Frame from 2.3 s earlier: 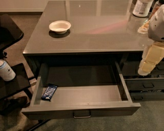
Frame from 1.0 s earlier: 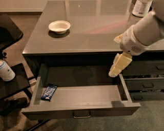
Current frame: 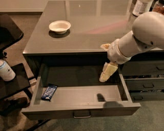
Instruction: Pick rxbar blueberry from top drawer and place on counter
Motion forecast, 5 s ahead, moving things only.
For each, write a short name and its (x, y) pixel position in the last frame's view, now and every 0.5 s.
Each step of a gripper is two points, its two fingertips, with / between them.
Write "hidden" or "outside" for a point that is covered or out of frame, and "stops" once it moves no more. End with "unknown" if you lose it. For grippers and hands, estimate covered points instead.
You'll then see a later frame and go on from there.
robot gripper with yellow fingers: (102, 81)/(102, 47) (98, 84)/(97, 51) (94, 87)/(93, 56) (88, 91)/(86, 61) (78, 94)/(77, 65) (70, 95)/(71, 68) (63, 97)/(66, 71) (61, 98)/(64, 71) (56, 100)/(59, 72) (51, 102)/(55, 75) (48, 103)/(52, 76)

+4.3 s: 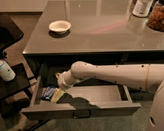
blue rxbar snack bar: (49, 92) (49, 92) (49, 92) (49, 92) (49, 92) (50, 91) (51, 91) (53, 90) (57, 86) (57, 81) (59, 77)
dark gray drawer with metal handle: (81, 92) (81, 92) (81, 92) (81, 92) (81, 92) (81, 89) stops
robot gripper with yellow fingers: (53, 102)/(56, 74) (49, 103)/(53, 76) (46, 103)/(50, 77) (47, 102)/(51, 78) (48, 101)/(51, 81) (48, 97)/(51, 83) (50, 96)/(52, 83) (52, 95)/(54, 82) (56, 92)/(57, 78) (57, 88)/(57, 73) (54, 76)/(53, 68)

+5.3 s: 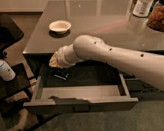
robot gripper with yellow fingers: (50, 66)/(50, 64) (48, 61)/(47, 59) (49, 62)/(49, 60) (57, 70)/(59, 62) (64, 82)/(70, 58) (62, 85)/(72, 63) (60, 87)/(73, 67) (57, 87)/(71, 67) (55, 87)/(68, 67) (53, 86)/(65, 67) (54, 83)/(64, 68)

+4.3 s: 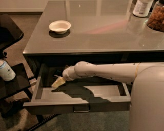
blue rxbar snack bar: (61, 75) (61, 75) (61, 75) (60, 76) (63, 77) (65, 78) (65, 78) (62, 74) (54, 68) (45, 60) (41, 51)
robot gripper with yellow fingers: (53, 87)/(66, 66) (54, 84)/(64, 68) (55, 82)/(62, 69) (56, 79)/(60, 71) (59, 80)/(62, 72) (60, 81)/(64, 73) (61, 81)/(64, 72) (58, 78)/(59, 67) (50, 73)/(51, 61) (40, 64)/(42, 53) (36, 56)/(39, 46)

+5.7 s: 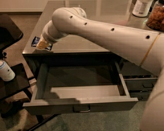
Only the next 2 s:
blue rxbar snack bar: (42, 43) (45, 43) (47, 43) (48, 42) (50, 44)
robot gripper with yellow fingers: (38, 47)/(41, 39) (41, 47)/(44, 38) (43, 46)/(46, 38) (43, 46)/(48, 35) (42, 49)/(49, 31)

